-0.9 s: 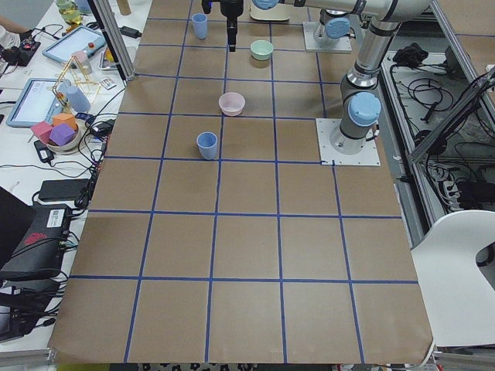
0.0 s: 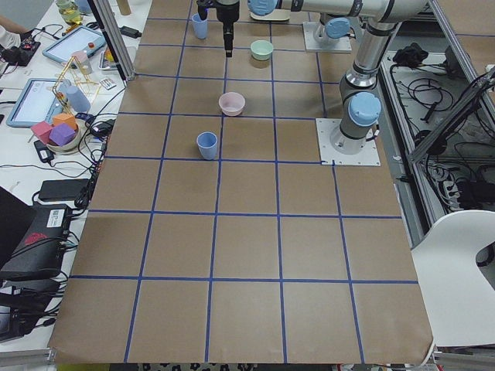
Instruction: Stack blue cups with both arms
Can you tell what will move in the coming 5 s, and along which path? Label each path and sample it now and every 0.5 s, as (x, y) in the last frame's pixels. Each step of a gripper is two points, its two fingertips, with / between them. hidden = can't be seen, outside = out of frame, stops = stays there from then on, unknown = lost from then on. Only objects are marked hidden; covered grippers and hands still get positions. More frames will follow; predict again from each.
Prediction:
blue cup: (207, 145) (207, 145) (207, 145) (207, 143) (207, 141) (195, 107) (206, 91) (221, 79) (233, 70) stops
blue cup: (200, 26) (200, 26) (200, 26) (200, 26) (200, 26) hidden hidden hidden (202, 19) (207, 9) (212, 16)
right gripper: (229, 57)/(229, 54) (218, 100)/(217, 96) (210, 130)/(208, 126) (208, 131)/(207, 127) (206, 132)/(205, 128) (194, 98)/(194, 94) (205, 82)/(205, 79) (220, 70)/(220, 67) (231, 61)/(231, 57) (233, 59)/(233, 56) (233, 56)/(232, 53)

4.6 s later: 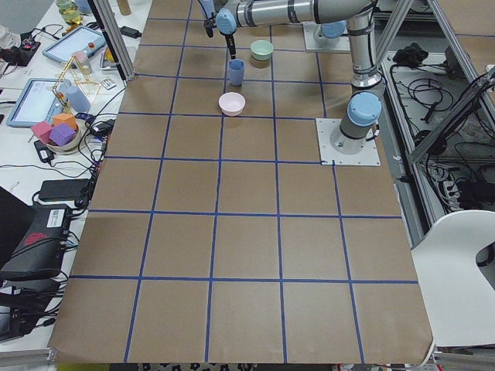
blue cup: (207, 8) (213, 18) (219, 28) (225, 37) (230, 44) (235, 52) (238, 58) (239, 62) stops
right gripper: (234, 59)/(233, 56) (232, 55)/(232, 52) (231, 52)/(231, 49) stops
left gripper: outside outside outside (224, 29)/(223, 26) (229, 36)/(228, 33) (234, 43)/(233, 40) (235, 46)/(234, 43) (234, 46)/(234, 43) outside outside outside

